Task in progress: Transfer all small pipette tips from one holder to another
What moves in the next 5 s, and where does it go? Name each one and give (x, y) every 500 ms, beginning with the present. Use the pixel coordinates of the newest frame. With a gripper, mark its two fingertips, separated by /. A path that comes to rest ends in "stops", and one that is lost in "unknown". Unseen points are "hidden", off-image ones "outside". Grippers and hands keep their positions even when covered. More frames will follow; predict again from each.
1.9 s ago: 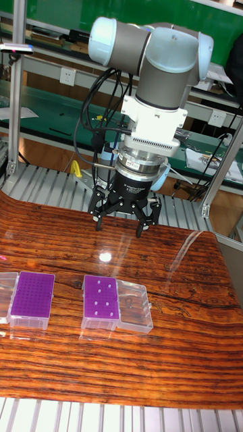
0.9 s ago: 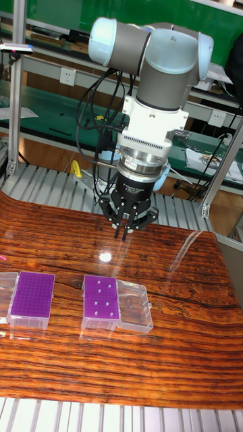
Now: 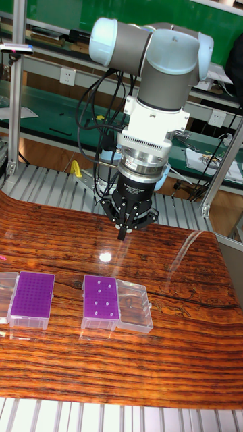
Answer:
black two-finger gripper: (119, 239)/(122, 240) (119, 240)/(122, 241) (118, 238)/(121, 239) (117, 236)/(120, 237) (116, 235)/(121, 236) (115, 233)/(125, 235) (106, 231)/(133, 235) (105, 236)/(133, 241) (102, 245)/(128, 249) (99, 254)/(122, 257) (96, 263)/(116, 266)

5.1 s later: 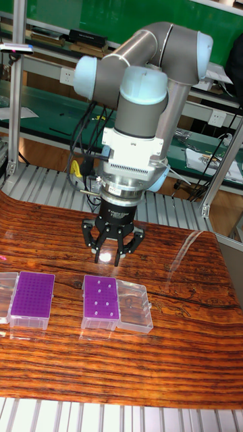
black two-finger gripper: (96, 263)/(116, 266) (97, 270)/(115, 272) (98, 278)/(113, 279) (98, 280)/(113, 281) (98, 281)/(112, 282) (98, 280)/(112, 282) (97, 278)/(111, 280) (97, 275)/(110, 277) (93, 273)/(106, 276) (89, 272)/(102, 275) (88, 277)/(101, 280)

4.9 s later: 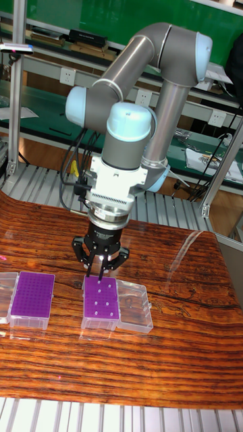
black two-finger gripper: (88, 276)/(100, 279) (90, 282)/(102, 285) (91, 282)/(103, 284) (92, 282)/(104, 284) (93, 282)/(105, 284) (93, 282)/(104, 284) (93, 282)/(104, 284) (93, 282)/(104, 284) (93, 282)/(103, 284) stops

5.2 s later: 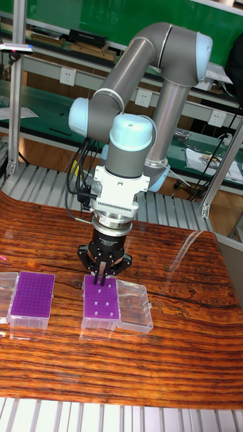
black two-finger gripper: (95, 284)/(102, 285) (95, 284)/(102, 285) (95, 284)/(102, 286) (95, 284)/(101, 286) (95, 285)/(101, 286) (96, 285)/(101, 286) (95, 286)/(100, 287) (94, 287)/(98, 288) (93, 286)/(98, 287) (93, 285)/(98, 286) (93, 284)/(97, 285)

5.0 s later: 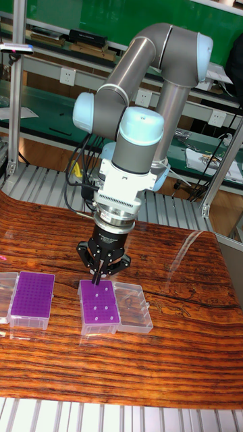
small clear pipette tip: (96, 283) (94, 281) (91, 279) (88, 278) (85, 276) (79, 275) (76, 273) (76, 271) (72, 271) (68, 270) (67, 269)
black two-finger gripper: (93, 284)/(97, 285) (92, 282)/(96, 283) (89, 280)/(93, 281) (86, 278)/(90, 280) (83, 277)/(87, 278) (77, 275)/(81, 276) (74, 273)/(78, 274) (73, 271)/(77, 273) (69, 270)/(73, 272) (66, 269)/(70, 271) (64, 268)/(69, 270)

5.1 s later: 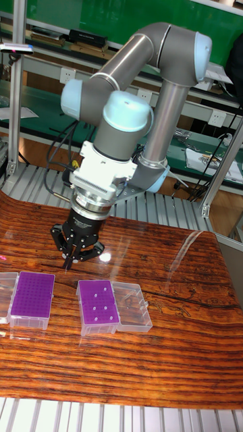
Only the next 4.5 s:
small clear pipette tip: (67, 268) (58, 267) (50, 266) (47, 267) (48, 268) (48, 268) (45, 268) (41, 270) (37, 270) (32, 271)
black two-finger gripper: (64, 268)/(69, 270) (55, 267)/(60, 268) (47, 265)/(52, 267) (44, 266)/(48, 268) (45, 267)/(50, 268) (45, 267)/(50, 268) (42, 267)/(47, 269) (38, 268)/(42, 270) (34, 269)/(38, 271) (30, 270)/(34, 272)

